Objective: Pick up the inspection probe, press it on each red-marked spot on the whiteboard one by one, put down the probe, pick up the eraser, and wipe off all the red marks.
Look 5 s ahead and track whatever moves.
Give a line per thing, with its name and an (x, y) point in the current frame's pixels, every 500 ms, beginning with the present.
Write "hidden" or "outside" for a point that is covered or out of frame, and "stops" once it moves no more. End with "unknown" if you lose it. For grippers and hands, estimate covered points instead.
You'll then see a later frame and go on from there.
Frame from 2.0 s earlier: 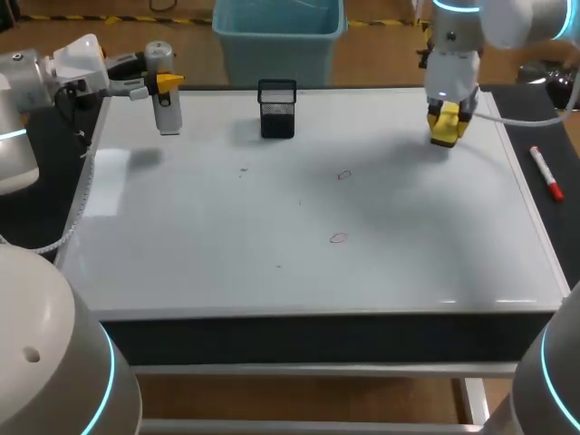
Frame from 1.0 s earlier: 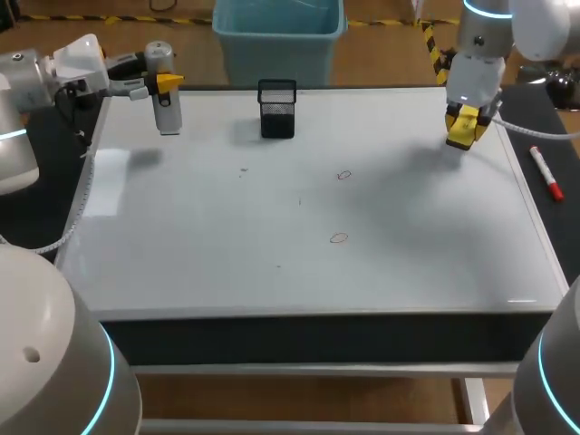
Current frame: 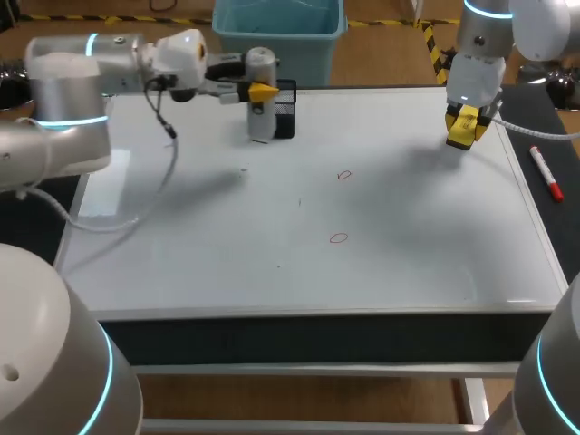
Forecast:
grey cylindrical inspection probe: (261, 95) (302, 105) (343, 114) (346, 125) (348, 134) (347, 136) (346, 136) (345, 132) (333, 111) (287, 109) (243, 117)
robot's left gripper: (272, 74) (323, 85) (356, 94) (365, 106) (360, 113) (358, 115) (357, 116) (358, 113) (344, 88) (293, 88) (229, 97)

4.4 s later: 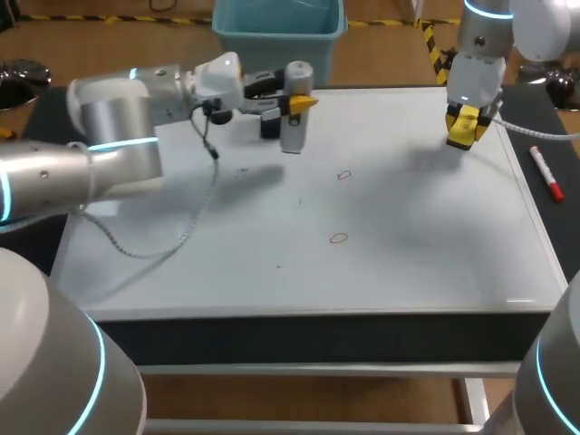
grey cylindrical inspection probe: (296, 108) (252, 116) (207, 124) (180, 129) stops
yellow whiteboard eraser: (463, 127) (463, 127) (463, 127) (447, 136) (407, 157) (366, 175) (347, 170) (346, 171) (358, 168) (379, 160) (411, 143)
robot's left gripper: (304, 86) (241, 95) (194, 105) (186, 105) stops
robot's right gripper: (466, 131) (466, 131) (466, 131) (466, 131) (420, 159) (367, 180) (347, 176) (345, 175) (357, 175) (378, 169) (409, 140)

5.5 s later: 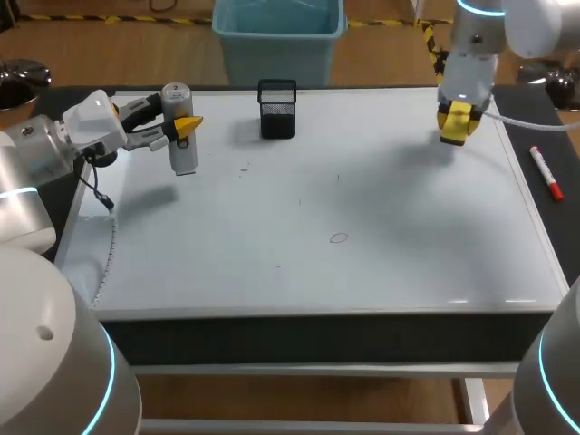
grey cylindrical inspection probe: (180, 129) (180, 129) (180, 129) (254, 143) (303, 161) (332, 183) (337, 200) stops
robot's left gripper: (186, 105) (186, 105) (186, 105) (263, 120) (320, 142) (346, 163) (349, 178) (352, 178) stops

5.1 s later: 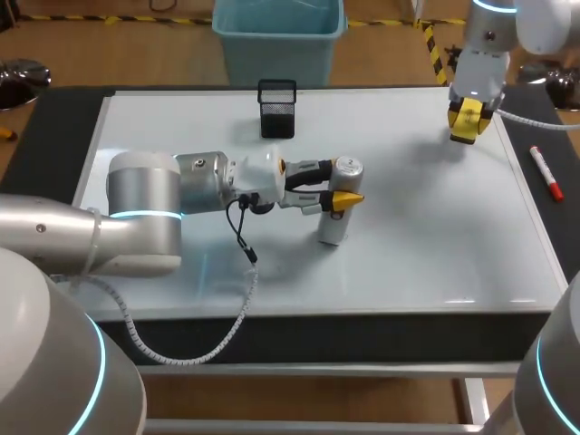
grey cylindrical inspection probe: (341, 200) (291, 176) (242, 151) (207, 135) (197, 128) stops
yellow whiteboard eraser: (467, 121) (467, 121) (467, 121) (467, 121) (465, 121) (443, 141) (396, 188) (357, 227) (344, 236) (345, 239) (361, 228)
robot's left gripper: (354, 180) (320, 159) (247, 127) (209, 112) (202, 102) stops
robot's right gripper: (468, 126) (468, 126) (468, 126) (468, 126) (468, 126) (443, 146) (394, 195) (353, 233) (341, 240) (344, 248) (365, 231)

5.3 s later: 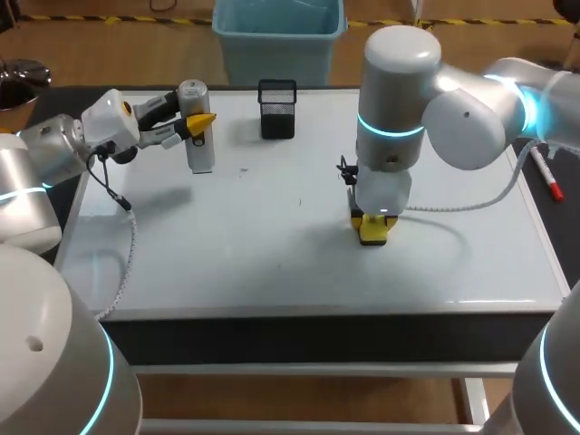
yellow whiteboard eraser: (372, 220) (396, 186) (405, 167) (395, 160) (353, 139) (343, 126) (345, 123) (351, 125) stops
robot's right gripper: (374, 226) (396, 191) (405, 172) (394, 163) (345, 141) (338, 125) (346, 127) (352, 129) (352, 133) (353, 132) (370, 109)

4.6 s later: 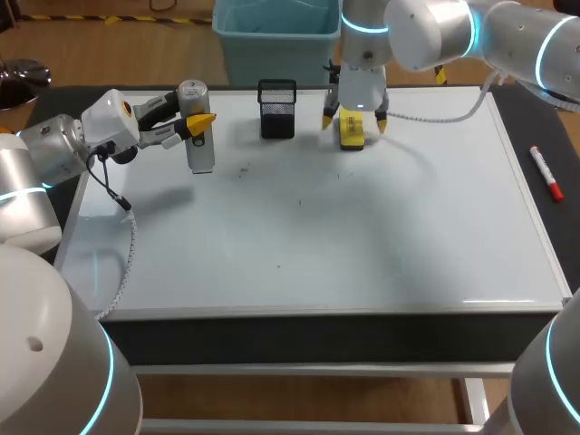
grey cylindrical inspection probe: (197, 126) (197, 126) (197, 126) (197, 126) (197, 126) (205, 115) (218, 73) (238, 48) (254, 41) (266, 46) (275, 50)
robot's left gripper: (202, 102) (202, 102) (202, 102) (202, 102) (202, 102) (209, 92) (222, 47) (241, 13) (267, 11) (277, 16) (281, 24)
robot's right gripper: (354, 129) (377, 102) (418, 75) (446, 69) stops

